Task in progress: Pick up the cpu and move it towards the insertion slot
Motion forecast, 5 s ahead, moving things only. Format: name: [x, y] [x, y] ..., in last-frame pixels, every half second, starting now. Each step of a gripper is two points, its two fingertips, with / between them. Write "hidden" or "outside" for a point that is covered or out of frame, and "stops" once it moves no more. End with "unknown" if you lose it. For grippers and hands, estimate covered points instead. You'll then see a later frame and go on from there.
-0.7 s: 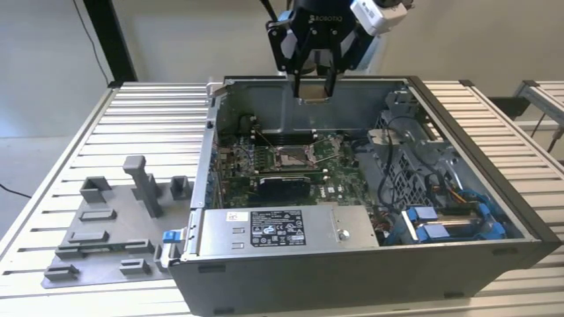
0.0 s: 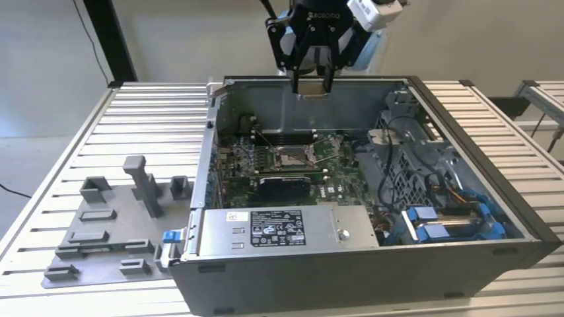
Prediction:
gripper: [313, 96]/[313, 96] [312, 93]/[312, 93] [311, 91]/[311, 91] [310, 89]/[310, 89] [309, 86]/[309, 86] stops

